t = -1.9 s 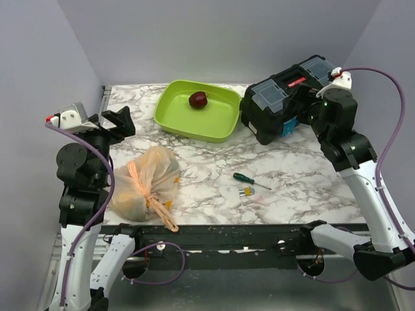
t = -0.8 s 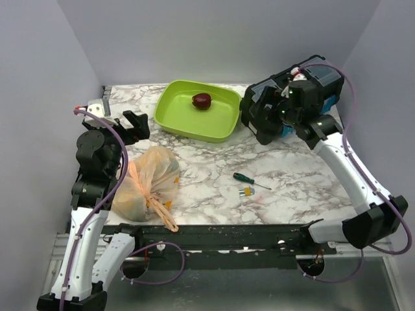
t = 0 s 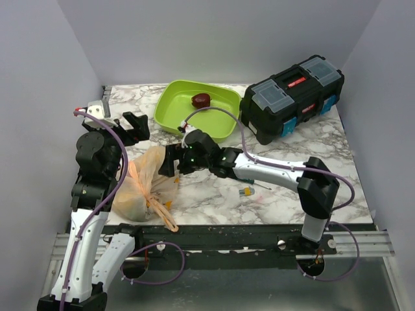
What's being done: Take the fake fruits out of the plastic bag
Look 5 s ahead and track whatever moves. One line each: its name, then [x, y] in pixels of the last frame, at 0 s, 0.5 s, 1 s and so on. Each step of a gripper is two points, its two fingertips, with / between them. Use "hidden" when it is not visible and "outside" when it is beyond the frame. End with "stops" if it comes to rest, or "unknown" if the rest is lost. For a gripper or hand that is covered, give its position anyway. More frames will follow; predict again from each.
translucent plastic bag with banana print: [145, 185] [145, 185] [145, 185] [145, 185] [144, 185] [160, 182] [171, 179] [178, 178] [183, 173] stops
robot's left gripper: [118, 119]/[144, 114] [119, 119]/[145, 115] [120, 119]/[146, 115] [123, 119]/[148, 115] [136, 120]/[160, 118] [156, 160]/[174, 160] [177, 176]/[194, 179] [178, 177]/[187, 179] [175, 173]/[175, 173] [162, 173]/[162, 173] [167, 173]/[167, 173]
robot's right gripper: [160, 171]/[177, 167] [148, 191]/[160, 187] [146, 189]/[153, 187] [145, 193]/[150, 191] [151, 193]/[151, 193] [170, 183]/[170, 183] [190, 173]/[190, 173] [190, 173]/[190, 173] [198, 167]/[198, 167] [215, 161]/[215, 161] [198, 174]/[205, 170]

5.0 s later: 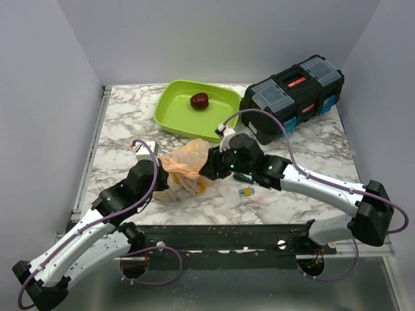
translucent plastic bag with banana print: [184, 170] [184, 170] [184, 170] [184, 170] [183, 174] [182, 177] [182, 178] [182, 178] [183, 178] [184, 178] [179, 179]
robot's left gripper: [167, 173]/[167, 173] [168, 172]/[168, 172] [168, 171]/[169, 171] [167, 170]/[168, 170] [165, 170]/[165, 170] [160, 163]/[183, 169] [181, 168]/[200, 177] [186, 171]/[197, 176] [184, 169]/[184, 169] [158, 164]/[158, 164] [145, 163]/[145, 162]
robot's right gripper: [200, 172]/[207, 168] [192, 178]/[200, 169] [186, 180]/[194, 169] [192, 172]/[194, 170] [199, 173]/[199, 173] [198, 179]/[198, 179] [199, 180]/[199, 180] [200, 181]/[200, 181] [199, 179]/[199, 179] [210, 175]/[210, 175] [210, 177]/[219, 172]

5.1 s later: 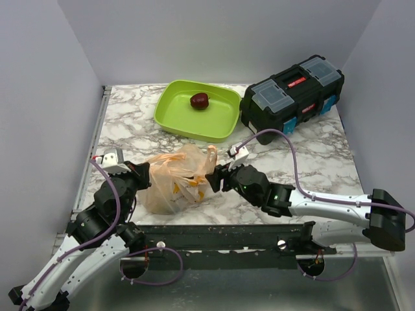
translucent plastic bag with banana print: [177, 179] [179, 180] [180, 181] [180, 182] [180, 183] [180, 181] [176, 168] [182, 157] [181, 161] [181, 173] [181, 173]
robot's left gripper: [146, 162]/[146, 162] [149, 163]/[149, 163] [148, 154]/[170, 157] [172, 148]/[197, 157] [173, 150]/[193, 158] [176, 151]/[176, 151] [149, 133]/[149, 133] [131, 116]/[131, 116] [137, 130]/[137, 130] [140, 150]/[141, 150] [143, 150]/[143, 150]
robot's right gripper: [207, 174]/[220, 167] [216, 158]/[228, 155] [217, 161]/[217, 161] [217, 161]/[217, 161] [219, 162]/[219, 162] [227, 160]/[227, 160] [232, 127]/[232, 127] [229, 98]/[229, 98] [231, 120]/[232, 120] [222, 134]/[244, 127] [223, 157]/[238, 152]

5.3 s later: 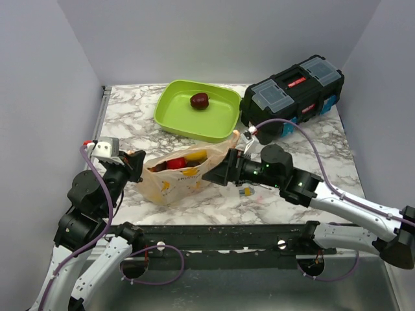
translucent plastic bag with banana print: [182, 173] [182, 172] [182, 172] [181, 172] [180, 172] [172, 169] [165, 167] [166, 169] [168, 171] [173, 169] [177, 168]
robot's left gripper: [144, 150]/[144, 150] [147, 155]/[148, 156] [121, 152]/[148, 161] [158, 125]/[183, 137] [170, 135]/[189, 149] [158, 135]/[158, 135] [131, 119]/[131, 119] [129, 131]/[153, 133] [155, 145]/[177, 160] [180, 156]/[189, 163] [179, 183]/[179, 184]
robot's right gripper: [203, 176]/[215, 176] [192, 164]/[208, 174] [196, 168]/[197, 168] [196, 169]/[196, 169] [197, 171]/[198, 171] [199, 171]/[199, 171] [202, 160]/[202, 160] [208, 171]/[216, 169] [198, 166]/[218, 156] [200, 140]/[210, 136] [207, 131]/[220, 126]

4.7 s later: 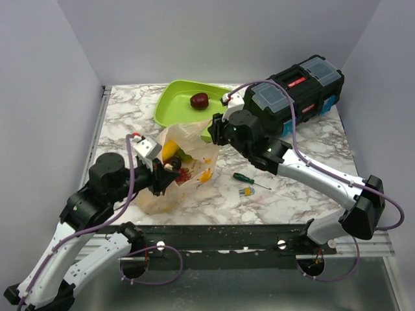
translucent plastic bag with banana print: [176, 167] [178, 169] [176, 170] [176, 169] [176, 170] [174, 173] stops
oblong yellow fake mango: hidden hidden hidden hidden hidden hidden hidden hidden hidden [171, 181] [179, 161]
robot's left gripper: [179, 171]/[180, 173] [179, 186]/[179, 186] [176, 189]/[176, 189] [173, 191]/[173, 192] [173, 192]/[173, 192] [172, 192]/[172, 192] [175, 192]/[175, 192] [173, 191]/[174, 191] [173, 190]/[173, 190] [171, 188]/[172, 188] [168, 185]/[168, 185]
robot's right gripper: [210, 128]/[216, 126] [208, 139]/[227, 128] [176, 183]/[183, 169] [169, 175]/[175, 171] [158, 191]/[166, 183] [151, 201]/[160, 190] [141, 206]/[151, 191] [144, 205]/[154, 192] [151, 200]/[160, 191] [157, 182]/[168, 173] [172, 160]/[183, 150]

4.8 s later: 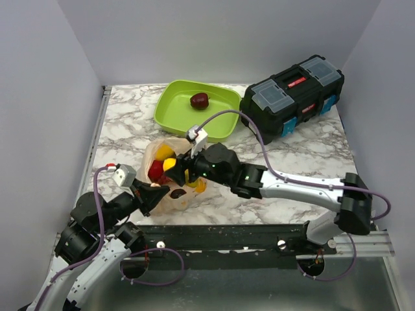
oblong yellow fake mango: [180, 173] [177, 144] [187, 107] hidden hidden hidden hidden hidden [226, 115] stops
robot's left gripper: [169, 186]/[169, 187] [166, 183]/[167, 183] [165, 182]/[165, 182] [163, 180]/[163, 180] [169, 183]/[169, 183] [168, 186]/[168, 186] [167, 186]/[168, 186] [175, 187]/[175, 187] [178, 188]/[178, 189] [174, 186]/[174, 186] [174, 187]/[174, 187]
robot's right gripper: [166, 171]/[177, 162] [172, 143]/[185, 132] [170, 98]/[185, 93] [206, 89]/[220, 91] [213, 104]/[225, 105] [215, 103]/[227, 105] [214, 109]/[231, 109] [215, 98]/[236, 98] [214, 129]/[231, 122] [204, 194]/[209, 173] [173, 180]/[182, 172]

